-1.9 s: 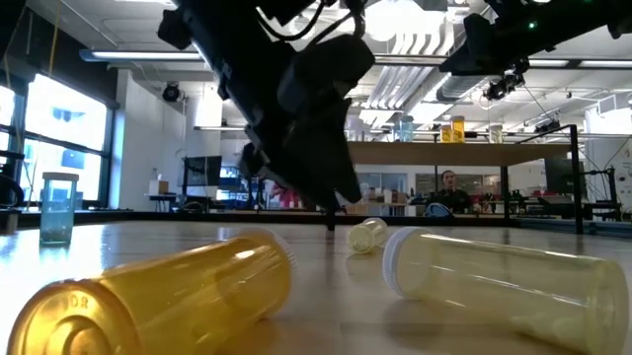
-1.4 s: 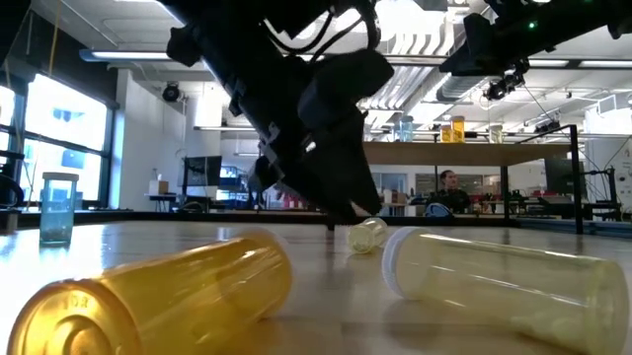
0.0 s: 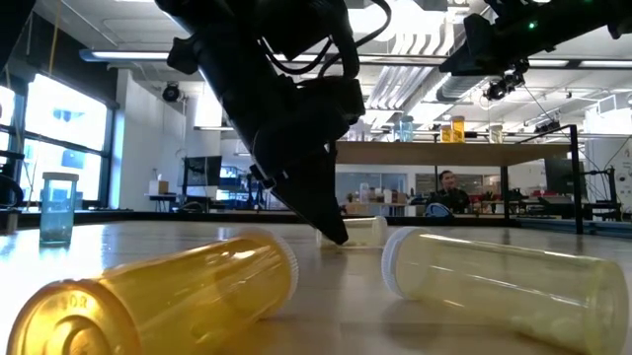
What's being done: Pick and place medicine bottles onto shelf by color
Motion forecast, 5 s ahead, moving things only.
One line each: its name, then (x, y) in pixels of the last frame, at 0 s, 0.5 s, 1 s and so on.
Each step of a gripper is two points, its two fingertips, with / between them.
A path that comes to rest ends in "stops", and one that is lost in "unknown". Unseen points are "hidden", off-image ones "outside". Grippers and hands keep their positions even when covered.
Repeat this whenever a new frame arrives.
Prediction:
pale yellow pill bottle: (352, 233) (397, 200) (436, 128) (464, 58) (454, 45) (447, 51) (447, 52) (448, 59) (460, 72) (484, 70) (506, 97)
robot's left gripper: (335, 239)/(339, 242) (374, 216)/(380, 215) (438, 143)/(445, 138) (463, 66)/(471, 57) (450, 58)/(457, 50) (446, 62)/(453, 54) (446, 64)/(453, 55) (438, 90)/(453, 75) (404, 66)/(415, 57) (356, 30)/(360, 18) (329, 60)/(333, 48)
robot's right gripper: (439, 69)/(450, 73) (432, 52)/(435, 60) (456, 19)/(448, 37) (477, 4)/(461, 27) (472, 8)/(454, 31) (457, 34)/(443, 52) (454, 38)/(446, 48) (450, 53)/(445, 61) (459, 62)/(459, 66) (478, 53)/(483, 55) (506, 89)/(514, 90)

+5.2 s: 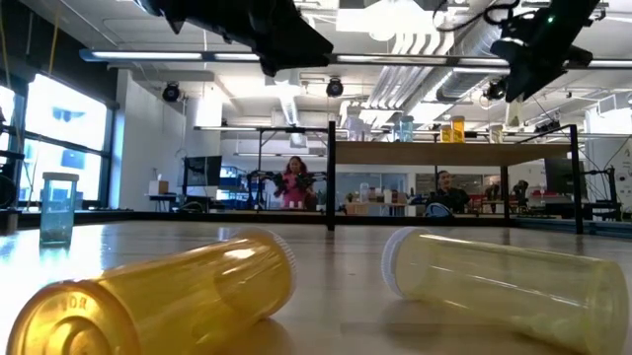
pale yellow pill bottle: (513, 109) (512, 127) (509, 130) (511, 131) (519, 134) (525, 137) stops
robot's right gripper: (509, 102)/(517, 102) (506, 123)/(514, 122) (504, 128)/(512, 127) (500, 130)/(515, 128) (499, 128)/(514, 126) (502, 125)/(516, 123) (518, 116)/(535, 116) (519, 124)/(537, 123) (517, 134)/(535, 132) (522, 137)/(539, 135) (528, 137)/(537, 136)

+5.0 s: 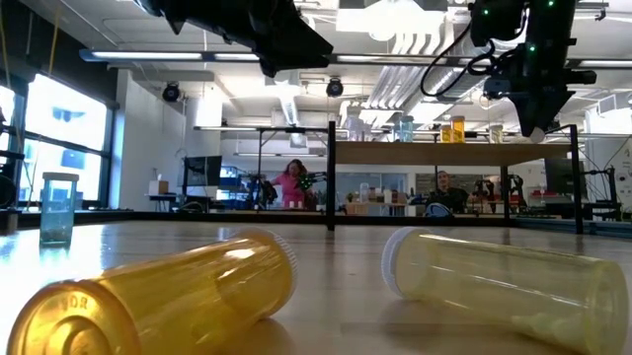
pale yellow pill bottle: (529, 136) (529, 131) (529, 120) (494, 117) (459, 115) (439, 110) (417, 93) (402, 93) (393, 89) (418, 219) (410, 223)
robot's left gripper: (328, 63)/(332, 52) (328, 63)/(332, 52) (325, 71)/(329, 58) (320, 79)/(324, 57) (313, 95)/(319, 72) (338, 110)/(341, 83) (366, 116)/(366, 84) (384, 100)/(383, 65) (385, 97)/(383, 61) (385, 104)/(385, 72) (364, 124)/(364, 107)
robot's right gripper: (528, 137)/(537, 136) (531, 129)/(540, 128) (537, 114)/(544, 117) (515, 94)/(517, 101) (476, 99)/(471, 105) (467, 102)/(457, 109) (439, 85)/(426, 93) (429, 84)/(417, 92) (415, 71)/(405, 79) (401, 71)/(394, 78) (414, 88)/(409, 96)

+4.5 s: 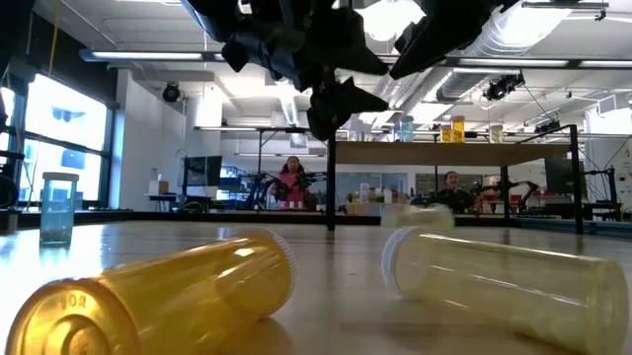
pale yellow pill bottle: (418, 219) (410, 223) (402, 227) (397, 230) (397, 230) (397, 230) (398, 212) (389, 87) (373, 2) hidden hidden
robot's left gripper: (385, 104)/(385, 72) (364, 124)/(364, 107) (305, 128)/(306, 121) (273, 143)/(274, 136) (273, 144)/(275, 137) (273, 144)/(274, 137) (273, 145)/(274, 137) (293, 126)/(296, 112) (334, 36)/(337, 15) outside outside
robot's right gripper: (401, 71)/(394, 78) (414, 88)/(409, 96) (398, 107)/(395, 117) (377, 162)/(375, 168) (373, 218)/(372, 220) (379, 230)/(378, 232) (383, 212)/(382, 214) (375, 84)/(373, 89) outside outside outside

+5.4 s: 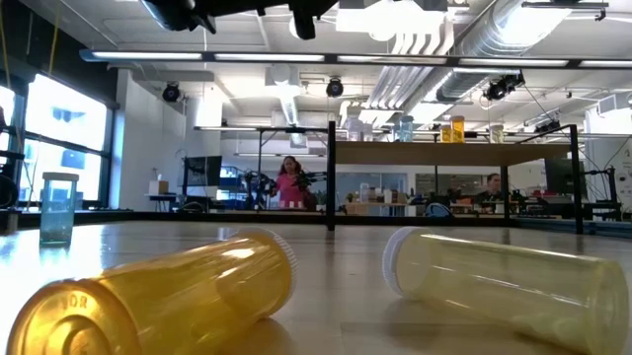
pale yellow pill bottle: hidden hidden hidden (359, 29) (384, 65) (415, 77) (413, 76) (410, 77) (417, 68) (427, 52) (465, 69)
robot's left gripper: outside outside outside (363, 45)/(365, 37) (386, 83)/(389, 77) (417, 94)/(421, 88) (413, 96)/(418, 91) (412, 94)/(417, 89) (410, 96)/(420, 87) (390, 73)/(400, 61) (371, 68)/(380, 55)
robot's right gripper: outside outside outside (399, 19)/(395, 39) (401, 19)/(393, 41) (406, 48)/(398, 69) (411, 56)/(403, 75) (408, 61)/(404, 71) (408, 61)/(405, 70) (425, 37)/(423, 45) (473, 56)/(476, 59)

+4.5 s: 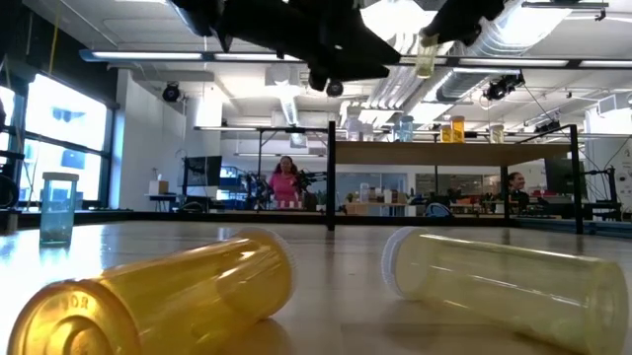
pale yellow pill bottle: (427, 52) (465, 69) (503, 86) (518, 108) (516, 125) (513, 130) stops
robot's left gripper: (390, 73)/(400, 61) (371, 68)/(380, 55) (367, 77)/(375, 64) (367, 77)/(376, 64) (367, 77)/(376, 64) (367, 77)/(376, 64) (367, 77)/(376, 65) (367, 77)/(376, 65) (349, 83)/(355, 72) (306, 83)/(309, 70) (301, 78)/(312, 77)
robot's right gripper: (425, 37)/(423, 45) (473, 56)/(476, 59) (507, 79)/(515, 80) (512, 96)/(521, 96) (503, 119)/(512, 120) (503, 124)/(512, 125) (502, 124)/(516, 126) (501, 118)/(515, 119) (489, 103)/(500, 107) (475, 90)/(483, 98) (462, 74)/(466, 85)

